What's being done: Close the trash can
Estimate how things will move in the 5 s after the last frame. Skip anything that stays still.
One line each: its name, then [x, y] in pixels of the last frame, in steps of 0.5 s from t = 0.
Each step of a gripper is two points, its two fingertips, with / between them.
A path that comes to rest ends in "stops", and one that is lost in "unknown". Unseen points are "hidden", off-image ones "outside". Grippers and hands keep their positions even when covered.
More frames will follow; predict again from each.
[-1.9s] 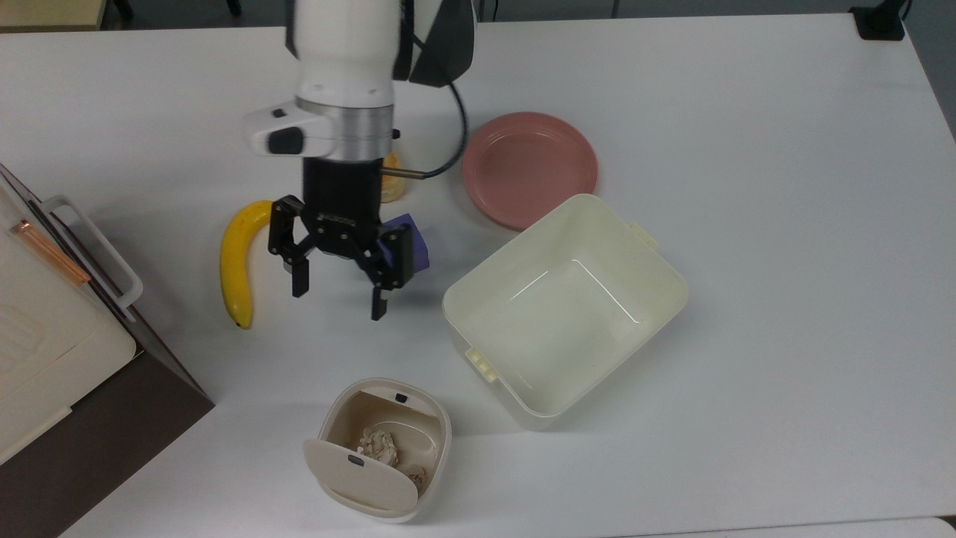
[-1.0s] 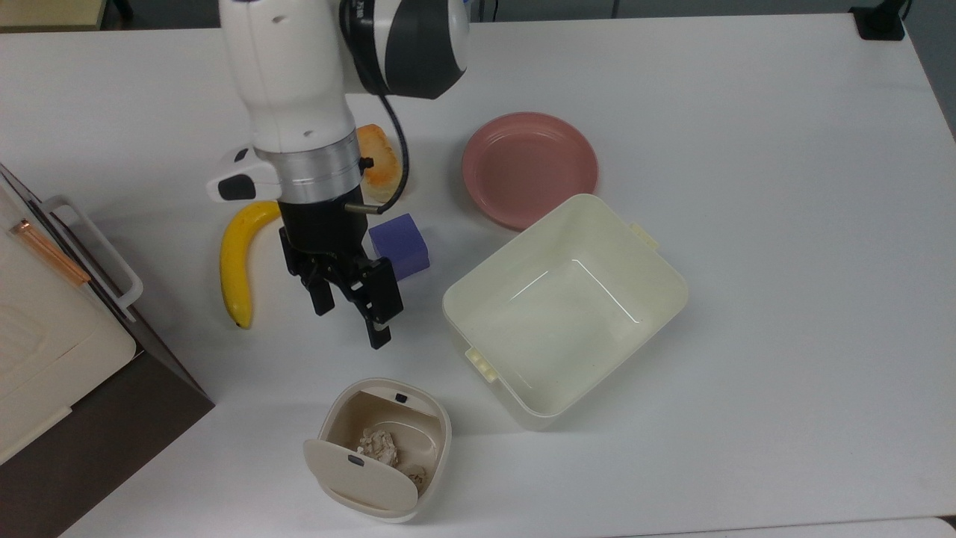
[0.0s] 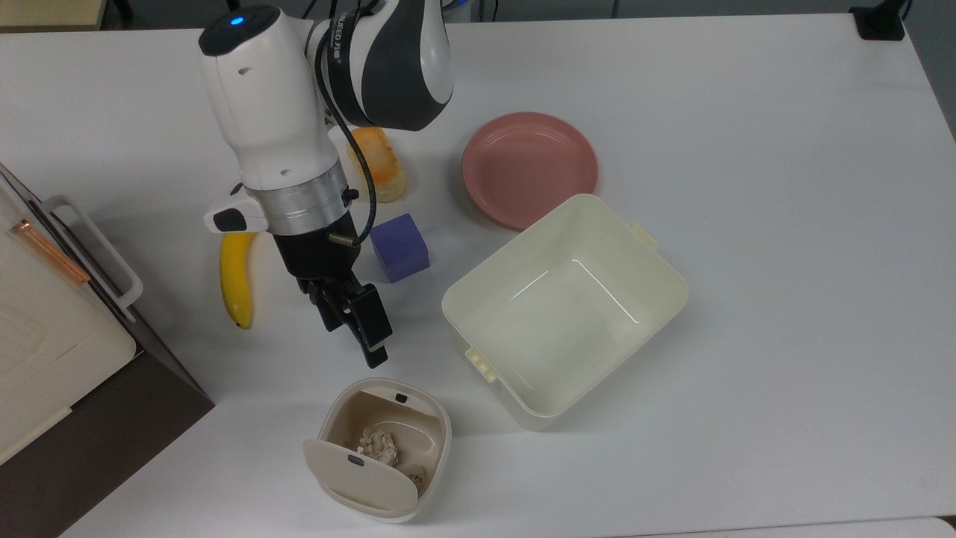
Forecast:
beige lidded trash can: [379, 450] [379, 450] [379, 450] [379, 450] [379, 450] [410, 418] [412, 416] [409, 411] [385, 414] [348, 411] [354, 412]
gripper: [336, 332]/[376, 364] [299, 328]/[328, 364] [308, 327]/[335, 364] [346, 340]/[381, 374] [346, 364]/[378, 400] [345, 376]/[375, 413] [344, 376]/[374, 413] [341, 371]/[371, 408] [334, 342]/[363, 380] [332, 315]/[362, 353] [332, 315]/[362, 353]

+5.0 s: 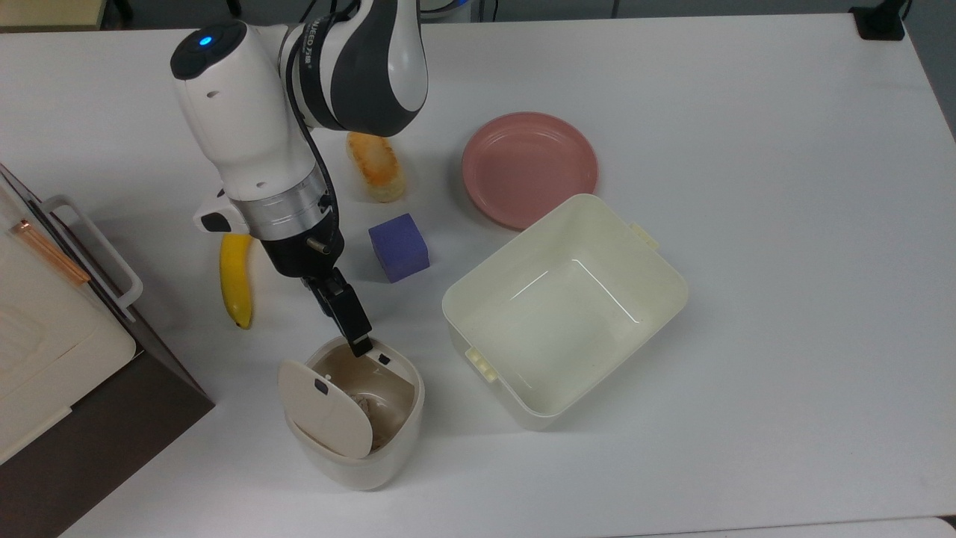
gripper: [332, 315]/[362, 353] [321, 320]/[350, 359] [308, 323]/[337, 360] [258, 289]/[282, 320] [238, 239]/[235, 252] [193, 217]/[202, 233] [219, 117]/[276, 146] [219, 110]/[274, 138] [225, 115]/[287, 134] [272, 134]/[337, 146] [299, 235]/[307, 237]

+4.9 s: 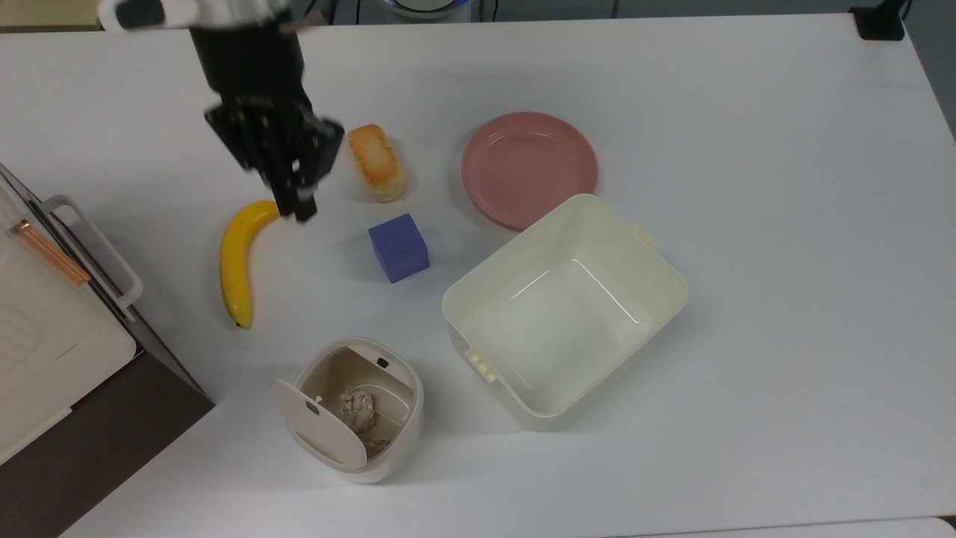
gripper: [291, 212]/[307, 217] [295, 331]/[296, 331] [270, 380]/[271, 380] [268, 420]/[269, 420] [268, 424]/[269, 425] [281, 432]/[282, 432] [313, 434]/[314, 434] [351, 432]/[352, 432] [387, 418]/[388, 418] [391, 408]/[392, 408] [396, 399]/[396, 400]

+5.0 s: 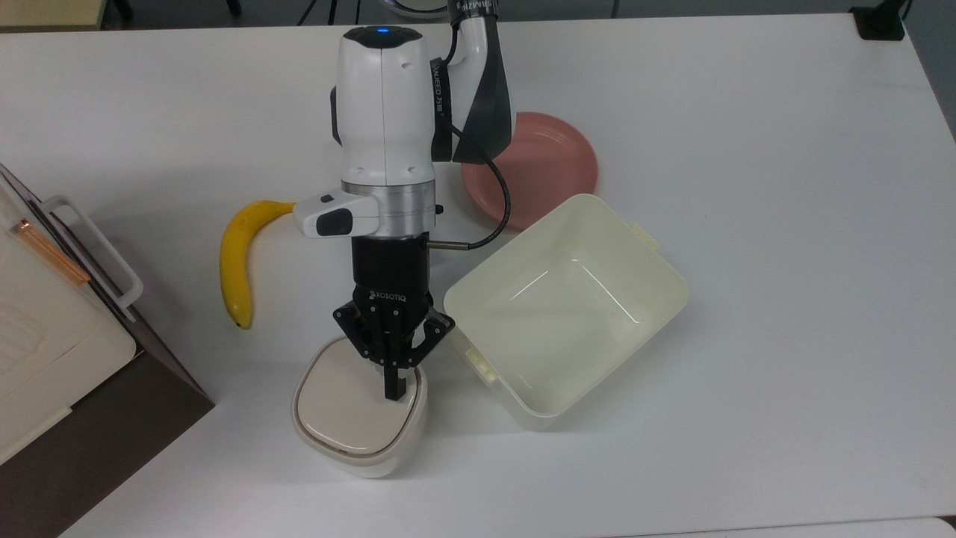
gripper: [396, 399]/[396, 399] [396, 386]/[397, 387] [390, 370]/[391, 370] [358, 363]/[359, 363] [345, 346]/[346, 346] [351, 343]/[352, 343] [354, 348]/[354, 348] [367, 361]/[368, 361] [352, 365]/[352, 365] [345, 363]/[345, 363] [329, 274]/[330, 274]

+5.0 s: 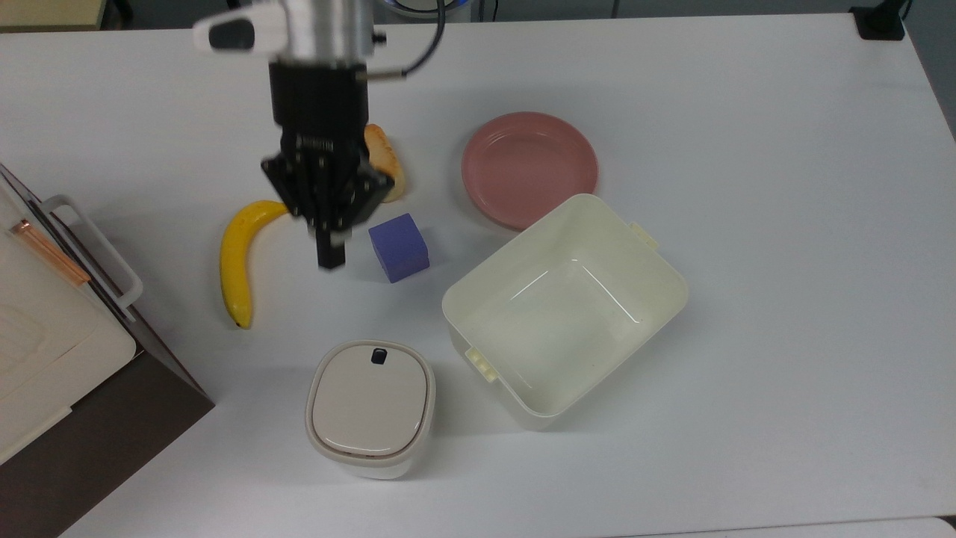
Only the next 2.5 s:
gripper: [330, 269]/[330, 269] [338, 89]/[339, 89] outside outside outside outside

